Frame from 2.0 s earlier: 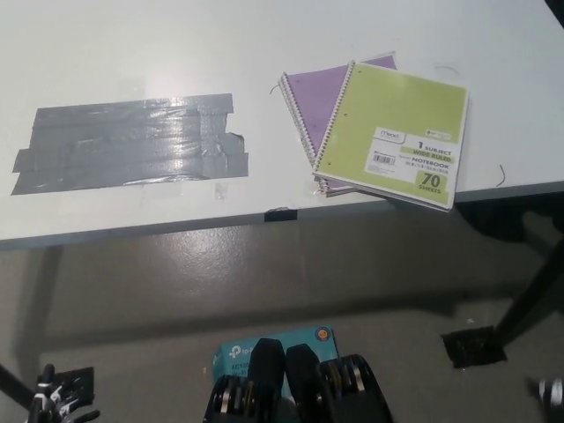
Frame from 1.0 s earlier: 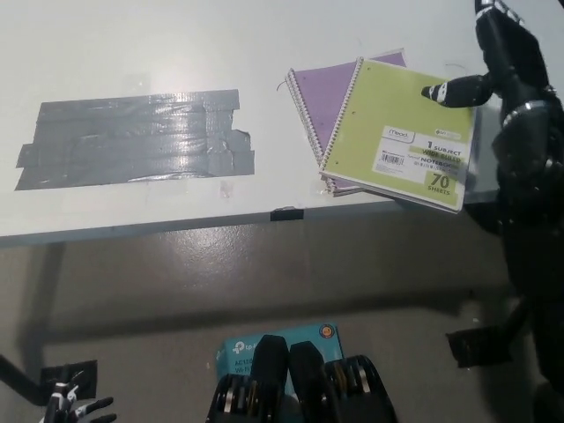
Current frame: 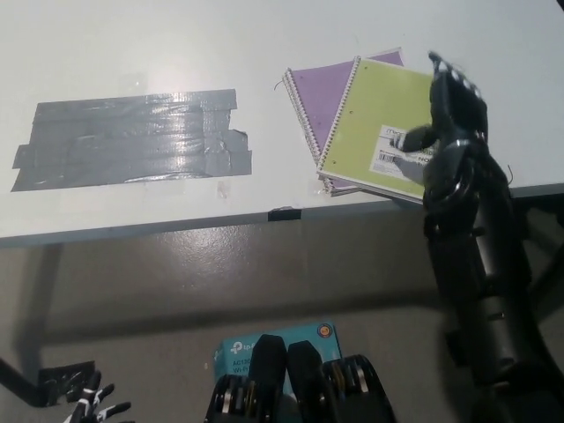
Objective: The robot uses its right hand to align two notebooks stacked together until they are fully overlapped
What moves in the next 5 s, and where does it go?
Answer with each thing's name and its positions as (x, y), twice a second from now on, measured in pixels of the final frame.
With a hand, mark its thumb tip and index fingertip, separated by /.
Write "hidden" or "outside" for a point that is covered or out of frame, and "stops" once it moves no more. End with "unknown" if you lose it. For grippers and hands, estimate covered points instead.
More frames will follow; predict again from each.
green spiral notebook: (398, 130) (397, 124) (397, 120) (409, 123) (407, 129) (394, 126) (383, 124) (378, 123) (372, 121) (360, 119) (366, 118)
right robot hand: (391, 143)/(431, 53) (392, 169)/(429, 113) (397, 165)/(421, 114) (424, 186)/(431, 137) (429, 198)/(430, 148) (422, 191)/(417, 143) (416, 184)/(404, 140) (414, 180)/(398, 139) (407, 177)/(390, 137) (391, 182)/(372, 139) (398, 179)/(380, 138)
left robot hand: (98, 372)/(130, 405) (106, 370)/(137, 402) (118, 366)/(146, 399) (125, 365)/(154, 400) (132, 365)/(164, 406) (135, 363)/(169, 415) (138, 360)/(170, 416) (141, 356)/(172, 415) (145, 356)/(174, 418) (150, 357)/(177, 421) (152, 356)/(177, 421)

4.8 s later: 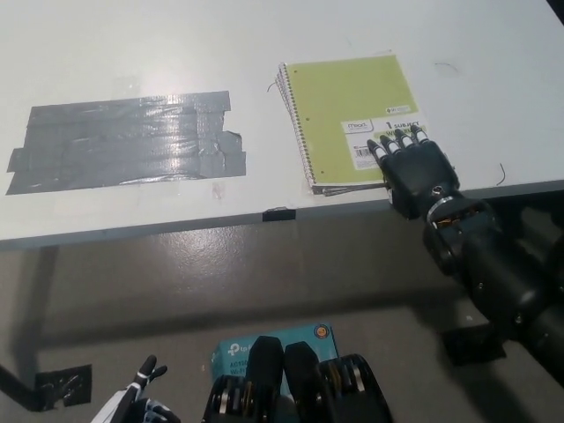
green spiral notebook: (358, 119) (378, 117) (374, 121) (371, 124) (371, 124) (371, 124) (370, 125) (382, 121) (393, 118) (389, 119) (387, 119)
right robot hand: (388, 183)/(369, 140) (413, 174)/(396, 135) (410, 148)/(385, 83) (409, 124)/(380, 37) (399, 123)/(382, 27) (358, 157)/(377, 65) (346, 175)/(381, 96) (368, 178)/(388, 124) (395, 180)/(398, 145) (394, 189)/(392, 152) (394, 192)/(389, 154)
left robot hand: (152, 356)/(180, 421) (152, 357)/(173, 421) (146, 367)/(174, 415) (140, 376)/(176, 409) (142, 377)/(178, 408) (147, 375)/(182, 404) (154, 372)/(187, 400) (158, 370)/(191, 397) (160, 369)/(193, 395) (161, 365)/(194, 393) (162, 363)/(196, 393)

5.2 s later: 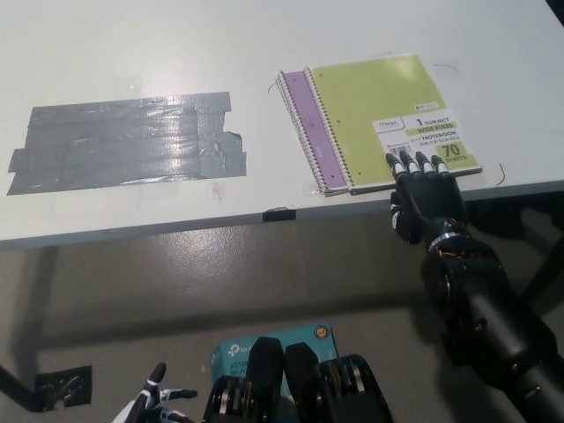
green spiral notebook: (386, 119) (381, 119) (375, 118) (368, 121) (364, 124) (372, 125) (375, 126) (380, 125) (384, 124) (381, 123) (381, 121)
right robot hand: (394, 192)/(388, 154) (389, 193)/(381, 154) (380, 196)/(369, 155) (374, 214)/(358, 159) (380, 248)/(352, 163) (394, 249)/(362, 166) (402, 248)/(367, 167) (426, 238)/(371, 167) (436, 233)/(379, 166) (434, 233)/(375, 165) (432, 230)/(377, 162)
left robot hand: (162, 363)/(196, 393) (166, 362)/(200, 392) (169, 358)/(204, 389) (169, 358)/(204, 389) (170, 358)/(205, 393) (173, 360)/(208, 395) (178, 363)/(212, 398) (181, 364)/(215, 397) (182, 367)/(214, 401) (183, 372)/(211, 406) (183, 372)/(212, 406)

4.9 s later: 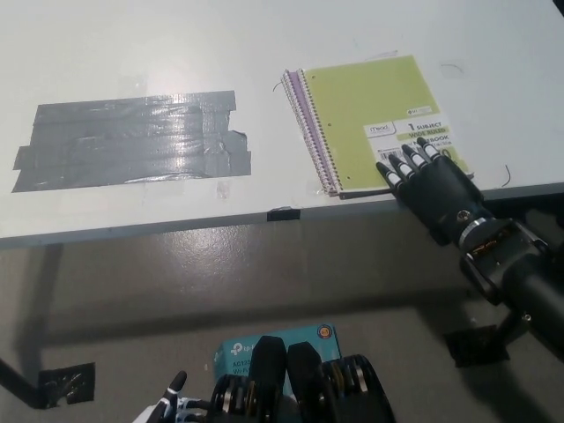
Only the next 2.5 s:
right robot hand: (433, 232)/(377, 163) (427, 221)/(374, 157) (434, 192)/(389, 135) (445, 140)/(409, 80) (501, 156)/(481, 78) outside
left robot hand: (183, 372)/(212, 405) (183, 373)/(212, 408) (181, 374)/(214, 410) (181, 374)/(211, 413) (181, 386)/(210, 420) (180, 390)/(208, 421)

